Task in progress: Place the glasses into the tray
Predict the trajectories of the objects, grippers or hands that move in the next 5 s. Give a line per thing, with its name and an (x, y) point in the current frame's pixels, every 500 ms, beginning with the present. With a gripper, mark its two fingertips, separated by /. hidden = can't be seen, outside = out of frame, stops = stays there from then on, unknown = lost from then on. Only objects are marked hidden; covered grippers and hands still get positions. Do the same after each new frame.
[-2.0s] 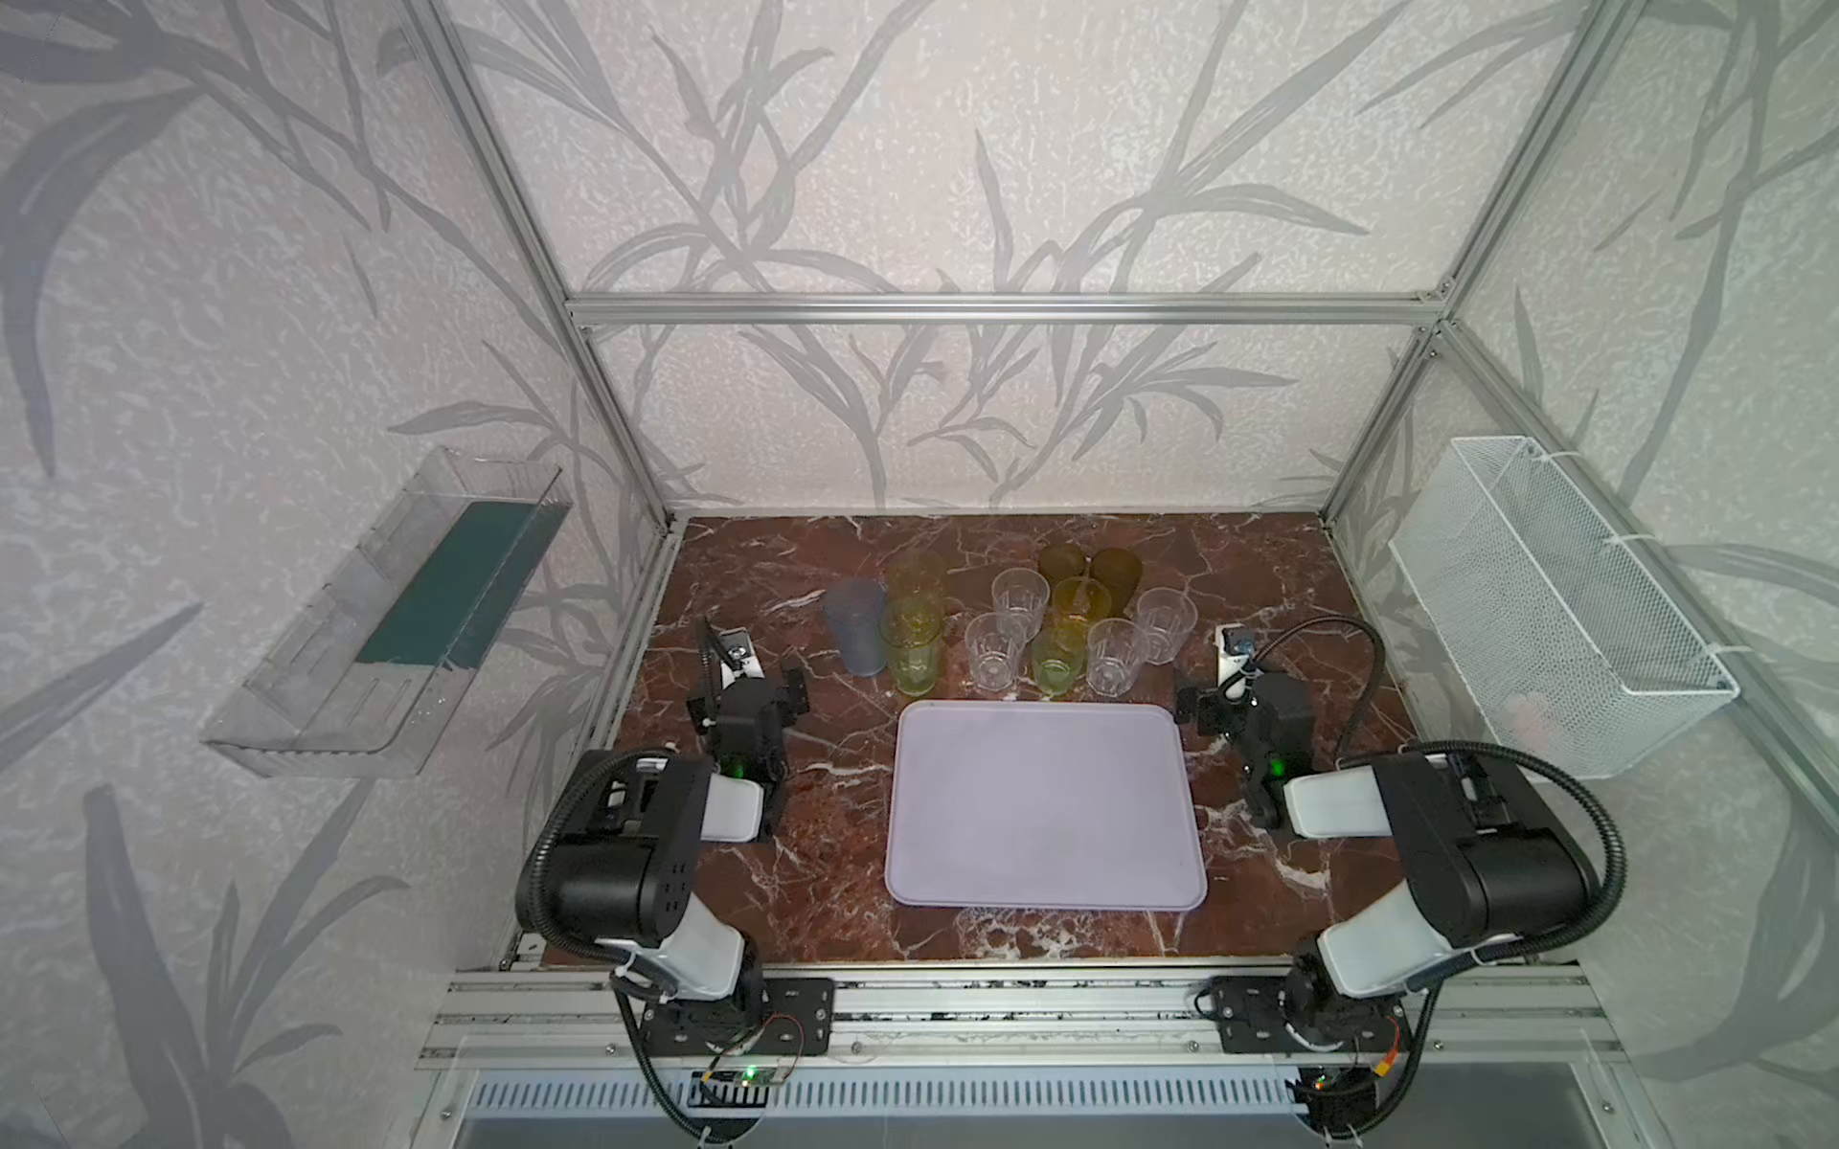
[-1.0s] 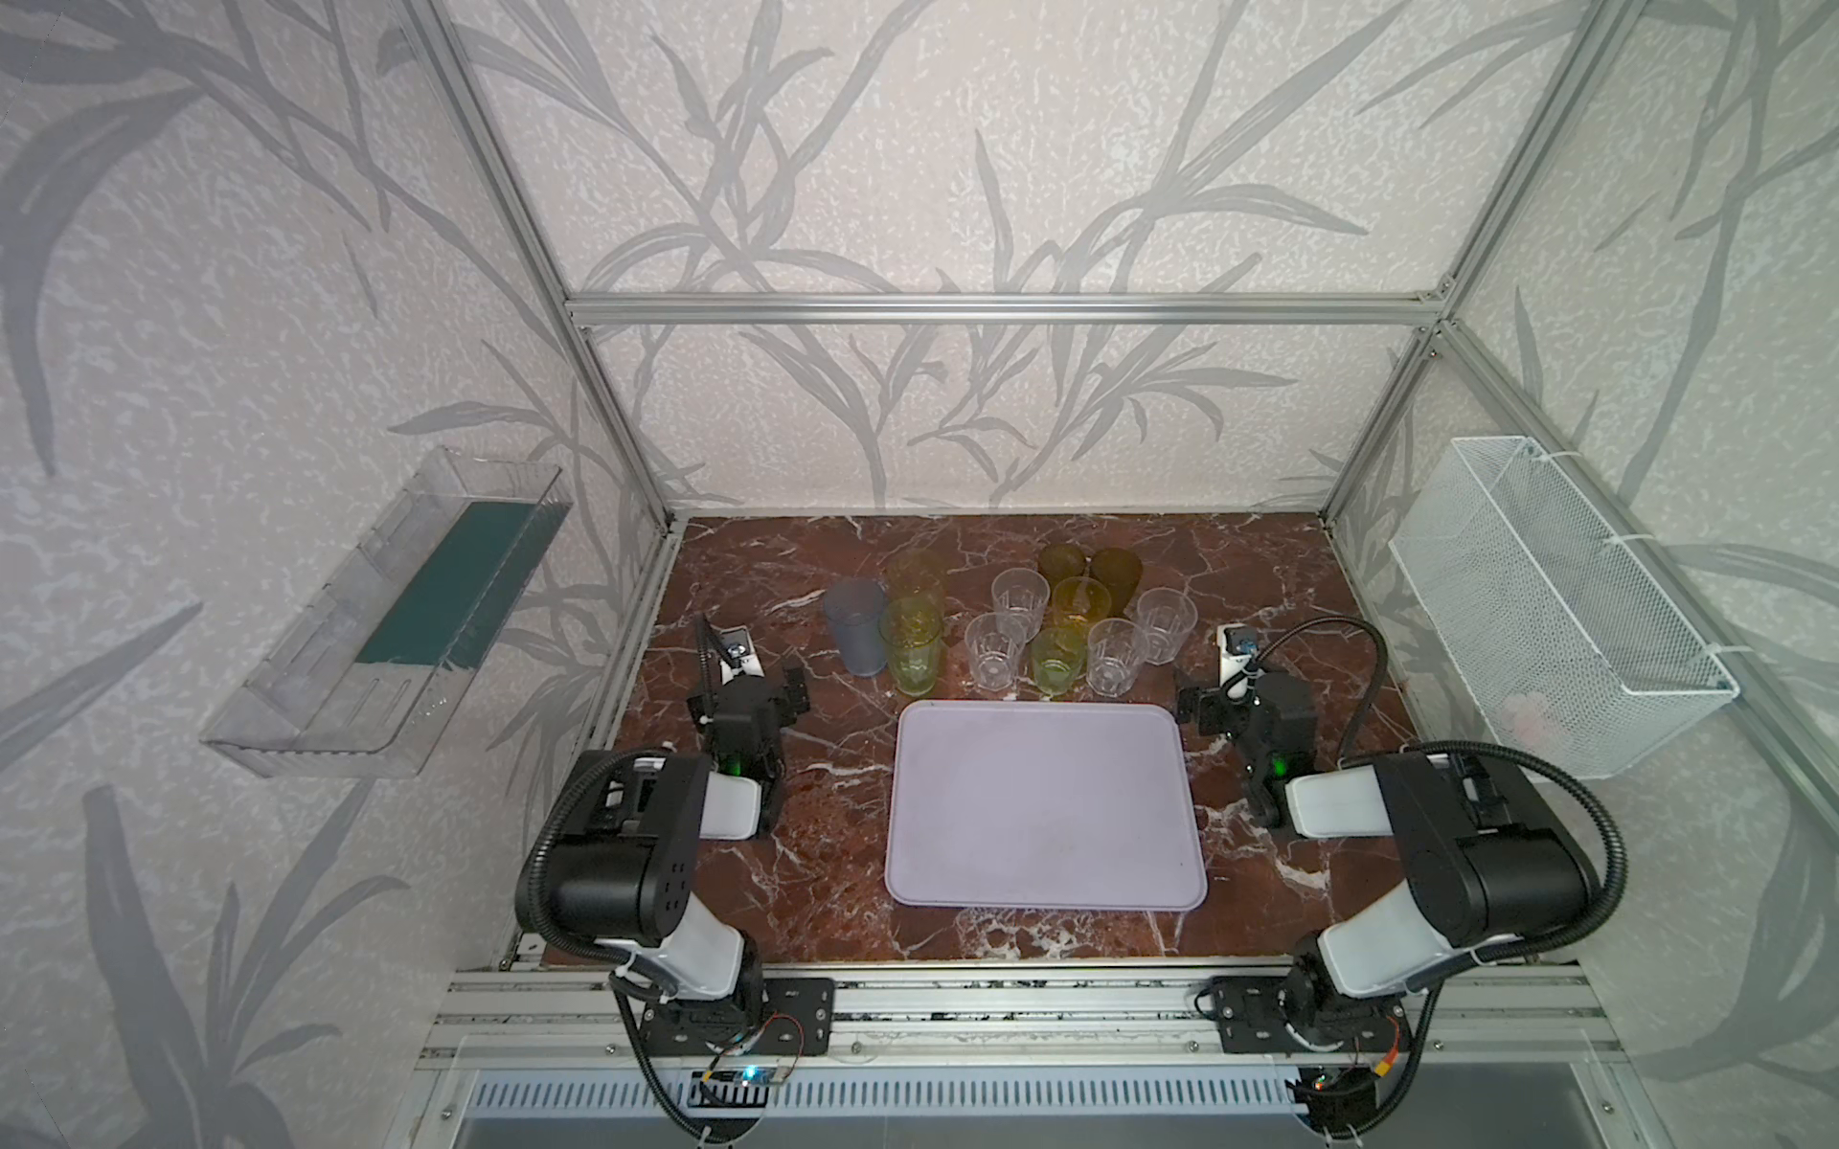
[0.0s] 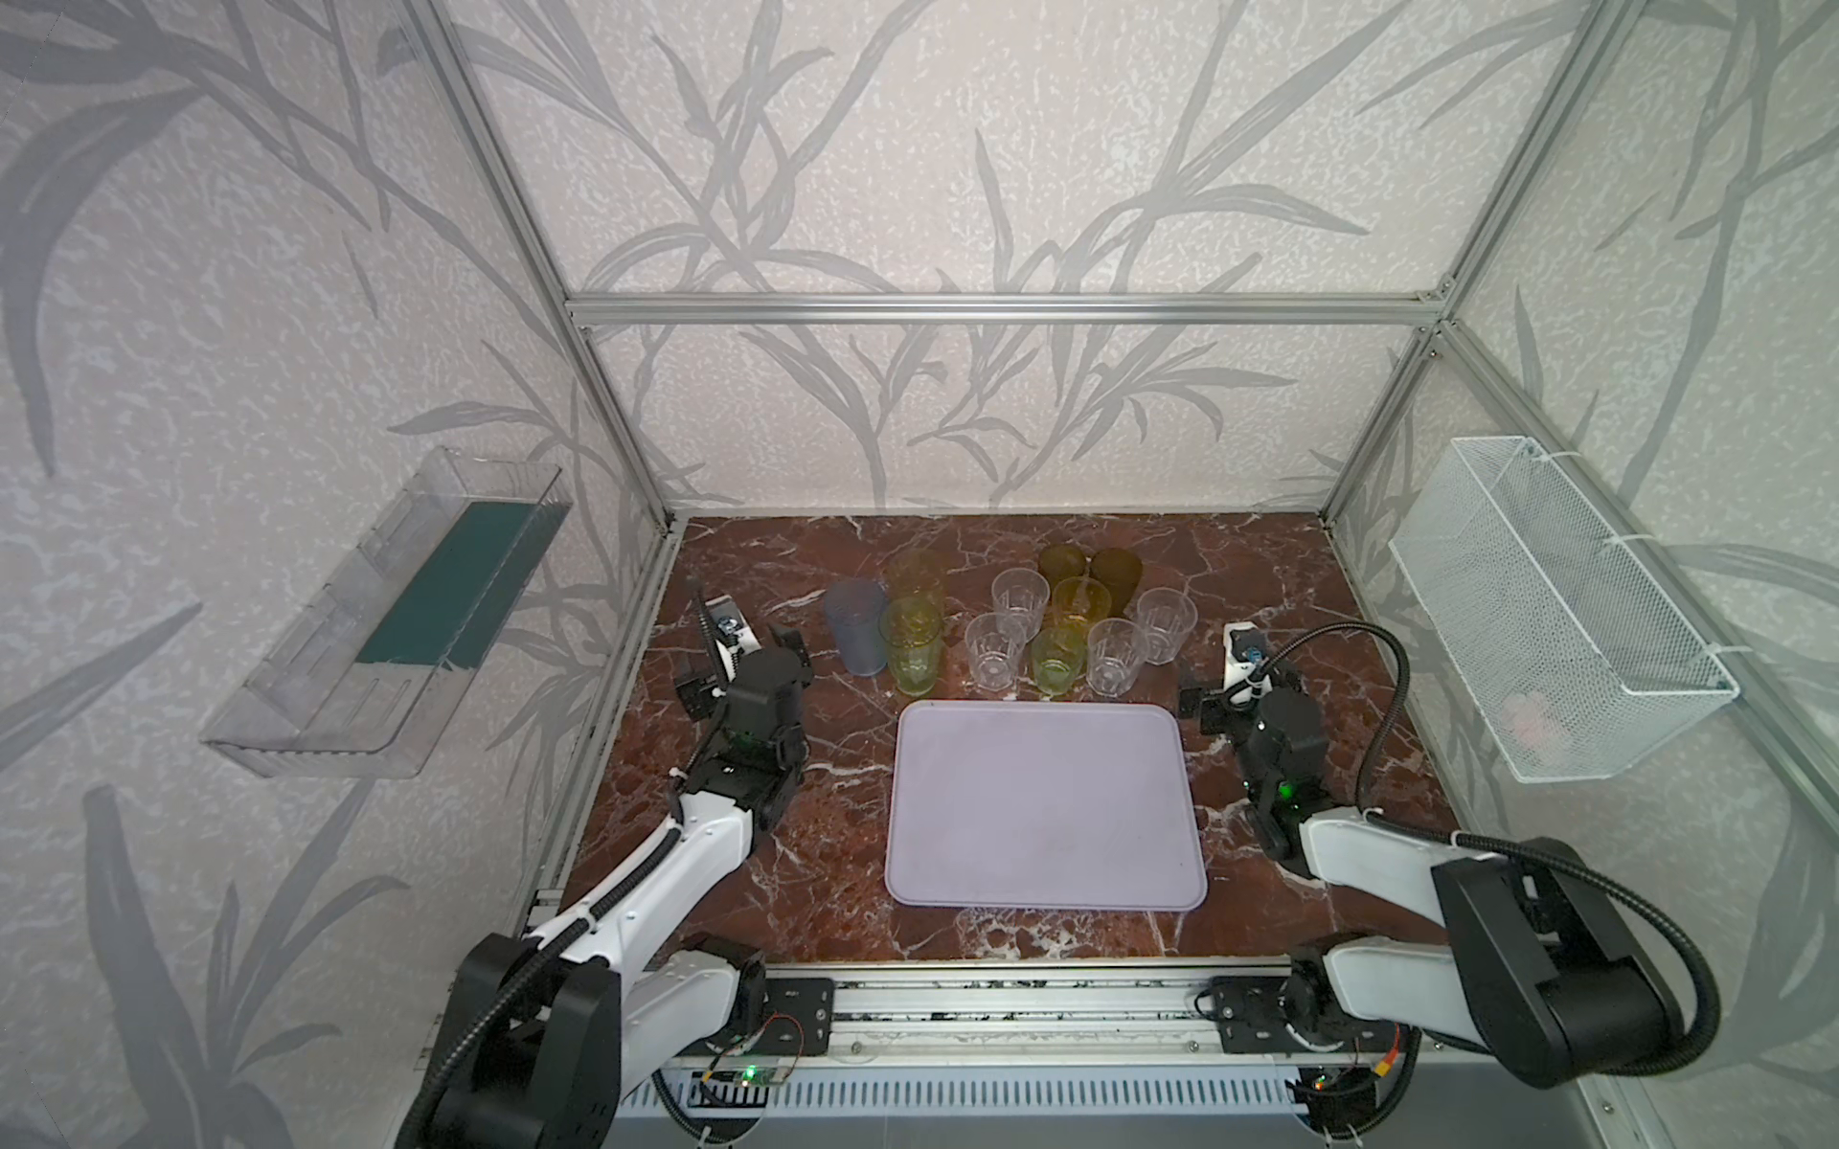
robot's left gripper: (690, 657)/(768, 626) (690, 689)/(766, 652) (729, 694)/(806, 666) (755, 707)/(829, 689) (823, 686)/(892, 686) (865, 688)/(931, 691) stops
robot's right gripper: (1184, 658)/(1259, 650) (1192, 643)/(1269, 642) (1177, 656)/(1250, 655) (1160, 632)/(1216, 639) (1186, 615)/(1229, 631) (1179, 610)/(1209, 622) (1177, 606)/(1202, 616) (1183, 609)/(1201, 616) (1186, 620)/(1199, 625) (1197, 624)/(1201, 625) (1228, 641)/(1232, 642)

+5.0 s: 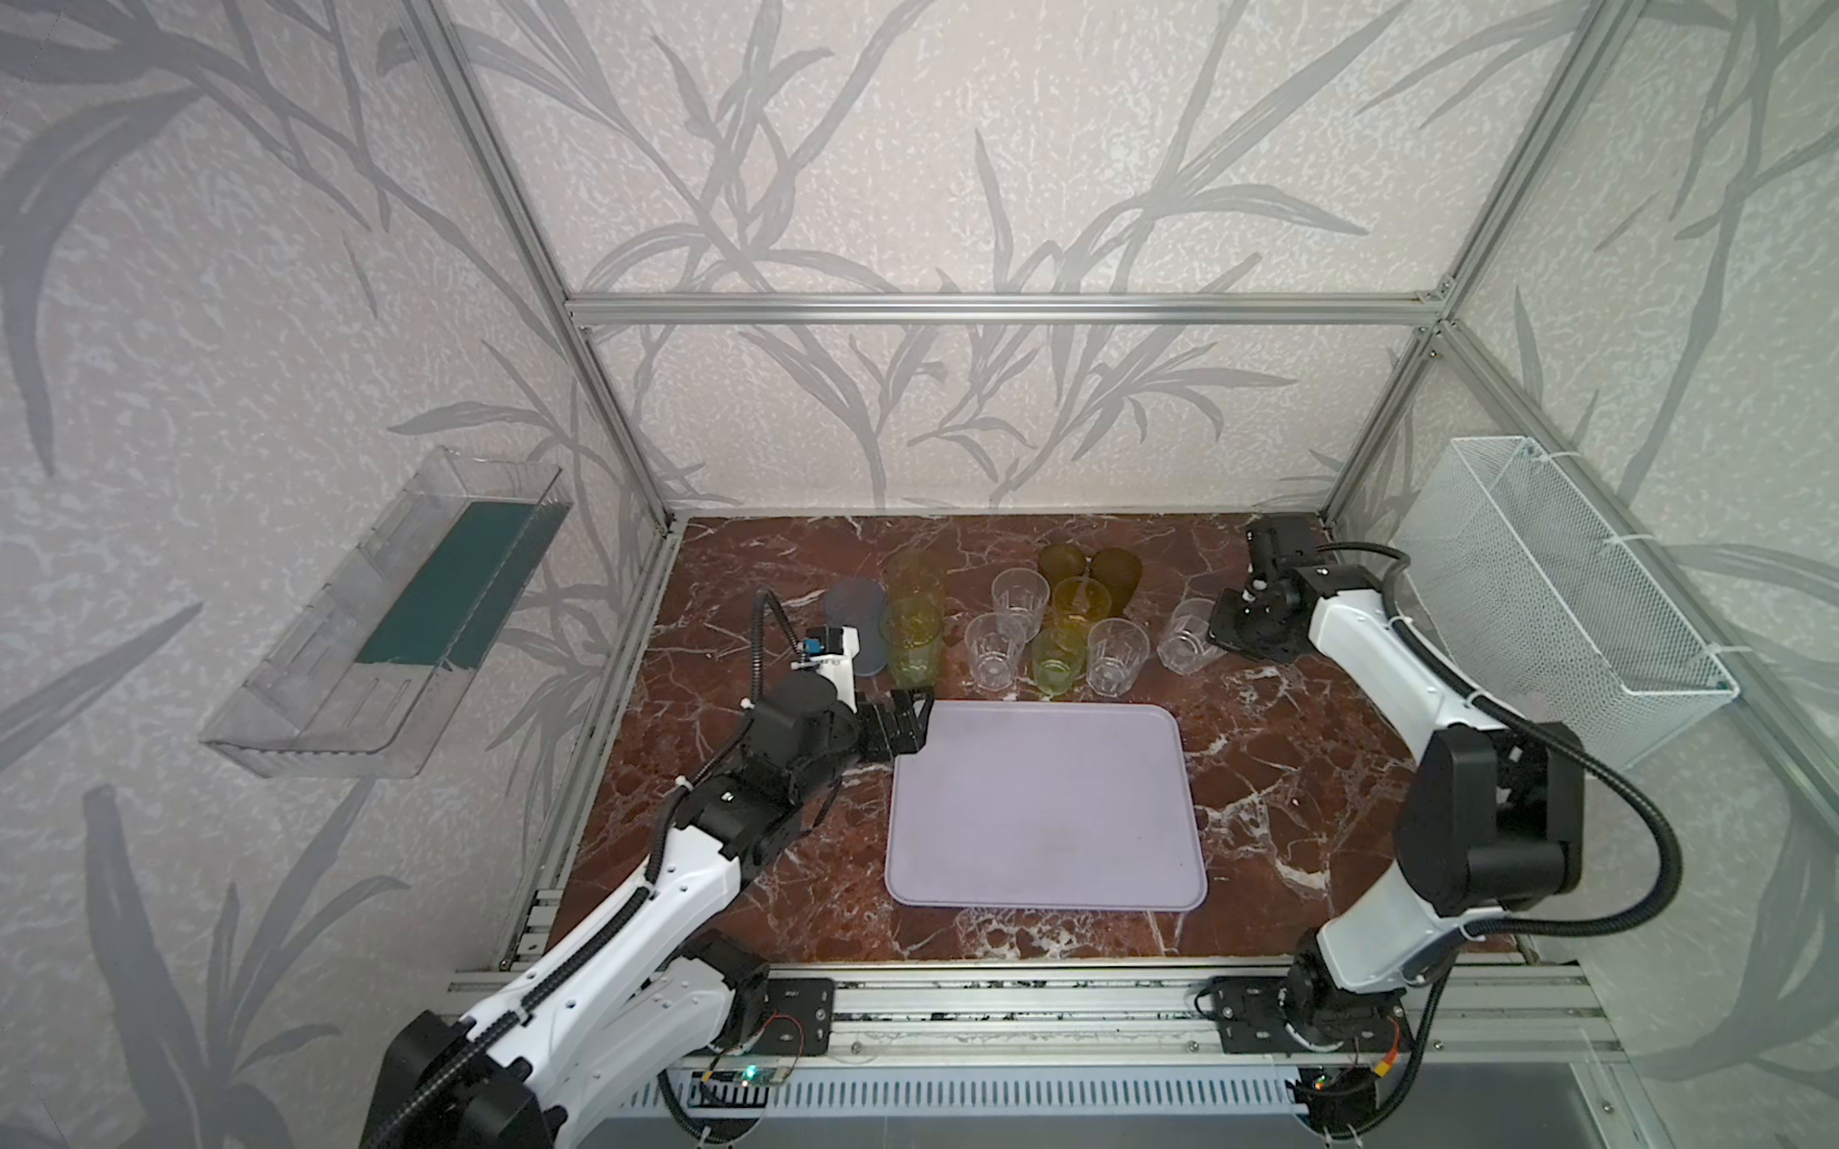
clear faceted glass: (1190, 635) (1214, 676) (1216, 737) (1202, 792) (1190, 817) (1182, 832) (1177, 840) stops
robot's left gripper: (867, 696)/(931, 691) (875, 694)/(936, 685) (882, 699)/(943, 690) (885, 698)/(944, 689) (887, 709)/(944, 696) (885, 720)/(943, 705) (884, 716)/(943, 700) (879, 715)/(940, 700) (881, 716)/(942, 701) (906, 711)/(964, 700) (929, 713)/(993, 710)
robot's right gripper: (1226, 640)/(1229, 642) (1255, 681)/(1259, 682) (1249, 750)/(1253, 751) (1238, 797)/(1243, 798) (1224, 822)/(1228, 823) (1216, 832)/(1220, 832) (1215, 839)/(1220, 839) (1172, 838)/(1241, 841) (1158, 823)/(1234, 828) (1132, 816)/(1202, 821) (1130, 780)/(1200, 784)

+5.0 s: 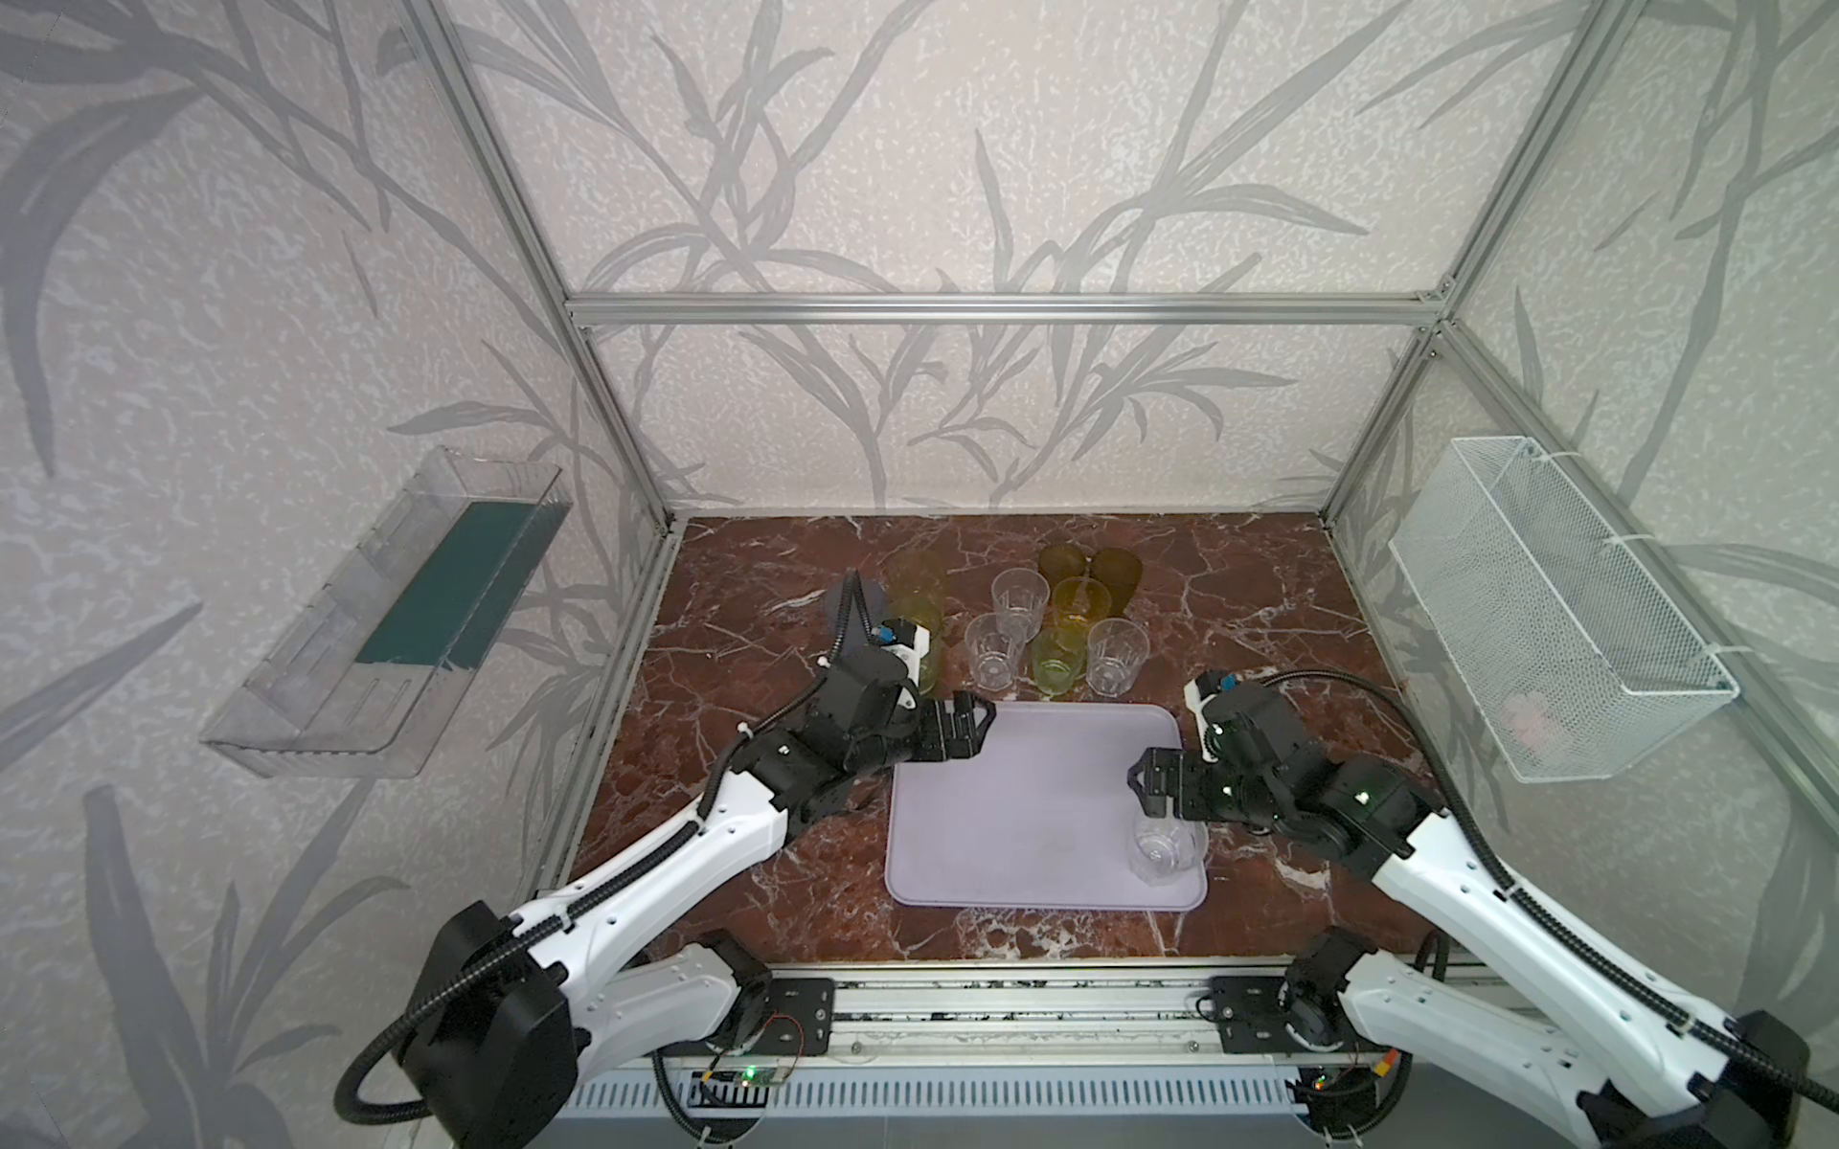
clear faceted glass: (1115, 655) (1115, 655) (1115, 655) (1115, 655) (1115, 655) (1115, 655) (1120, 653) (1135, 649) (1158, 669) (1156, 715) (1134, 754)
robot's left gripper: (928, 713)/(992, 710) (918, 701)/(983, 703) (914, 702)/(978, 711) (914, 701)/(977, 709) (911, 702)/(975, 708) (911, 704)/(976, 710) (910, 703)/(975, 709) (909, 704)/(974, 710) (907, 709)/(972, 713) (898, 718)/(964, 722) (892, 721)/(958, 723)
robot's right gripper: (1131, 776)/(1201, 780) (1128, 714)/(1193, 724) (1130, 655)/(1176, 661) (1127, 636)/(1151, 638) (1143, 637)/(1163, 637) (1144, 642)/(1157, 642) (1151, 643)/(1154, 643) (1168, 640)/(1171, 640) (1197, 666)/(1200, 667) (1202, 716)/(1205, 716) (1168, 748)/(1171, 747)

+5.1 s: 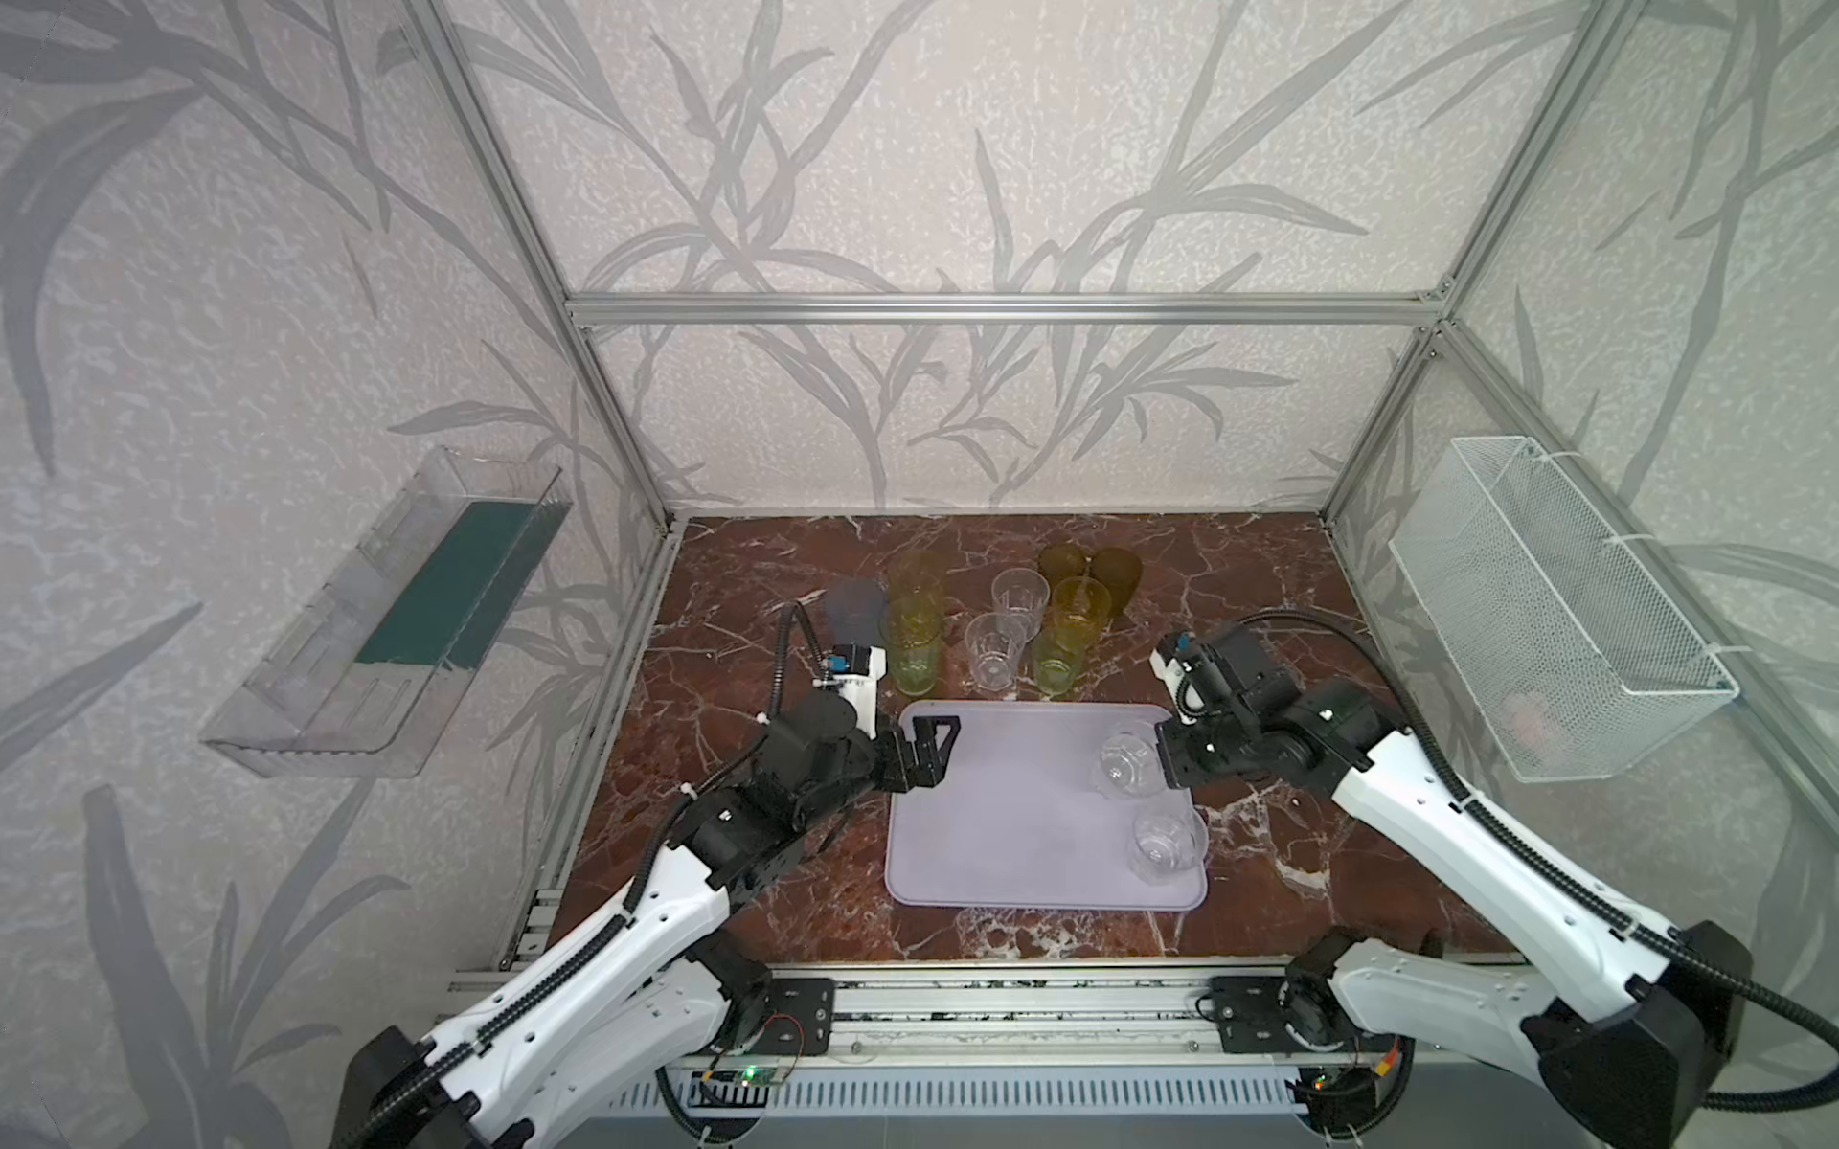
clear faceted glass: (1129, 761) (1109, 787) (1100, 813) (1094, 835) stops
robot's left gripper: (892, 721)/(958, 723) (892, 721)/(957, 723) (894, 727)/(960, 728) (895, 727)/(961, 728) (894, 725)/(959, 726) (892, 728)/(958, 729) (886, 726)/(953, 729) (873, 723)/(942, 724) (880, 653)/(954, 650) stops
robot's right gripper: (1162, 753)/(1166, 752) (1138, 775)/(1141, 774) (1130, 798)/(1133, 796) (1122, 818)/(1125, 816) (1118, 828)/(1121, 826) (1104, 838)/(1124, 827) (1058, 827)/(1123, 793) (1051, 754)/(1123, 731) (1062, 680)/(1130, 670) (1078, 674)/(1143, 673) (1081, 669)/(1141, 671)

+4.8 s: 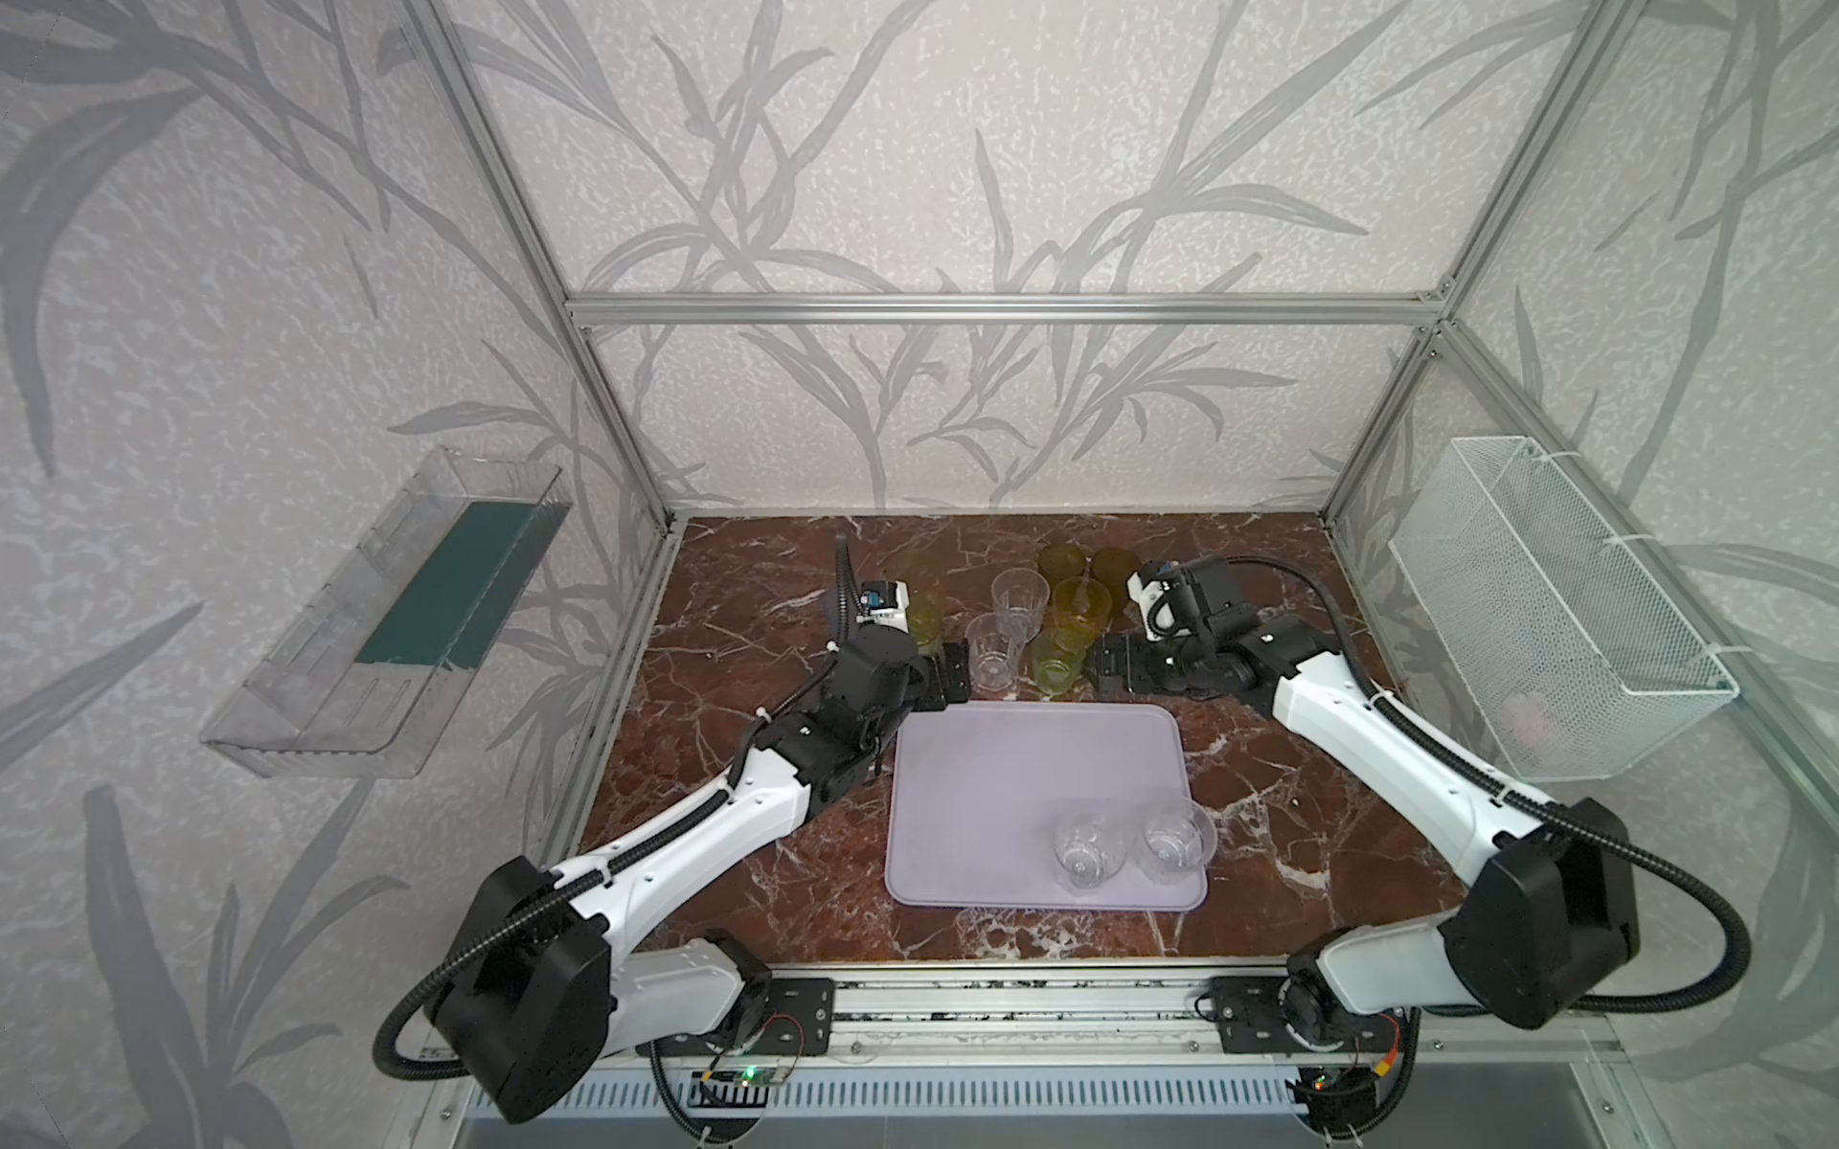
robot's right gripper: (1083, 669)/(1147, 671) (1084, 663)/(1132, 666) (1091, 627)/(1131, 632) (1087, 623)/(1125, 629) (1090, 619)/(1124, 625) (1084, 618)/(1115, 624) (1091, 614)/(1119, 622) (1093, 609)/(1119, 617) stops

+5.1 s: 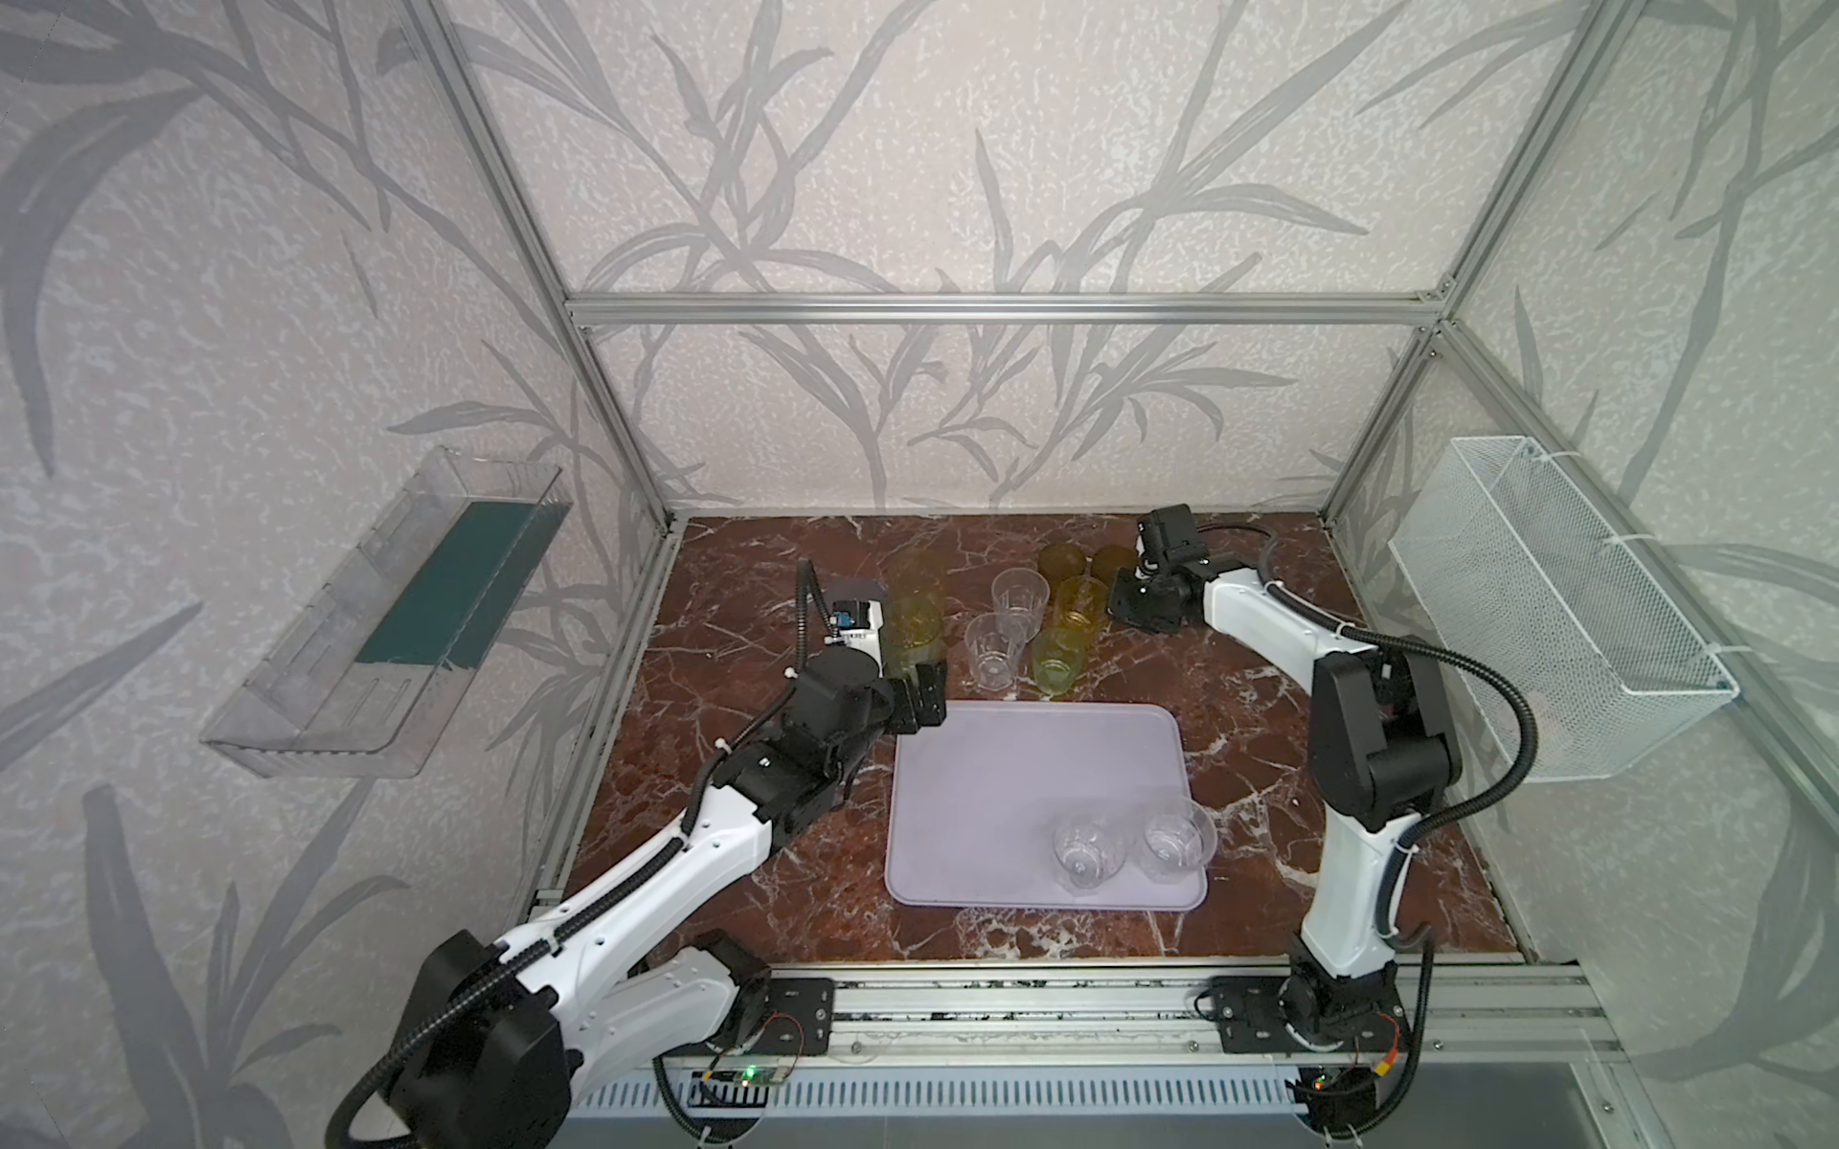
yellow glass: (1077, 612) (1077, 612) (1079, 616) (1088, 624) (1099, 627) (1109, 631) (1124, 642) (1142, 666) (1158, 695) (1167, 727) (1164, 747)
robot's right gripper: (1106, 608)/(1122, 614) (1104, 608)/(1114, 611) (1111, 611)/(1114, 613) (1124, 625)/(1127, 626) (1134, 626)/(1137, 626) (1146, 626)/(1148, 626) (1162, 645)/(1165, 645) (1179, 671)/(1182, 671) (1194, 699)/(1197, 699) (1199, 727)/(1202, 727) (1199, 747)/(1202, 747)

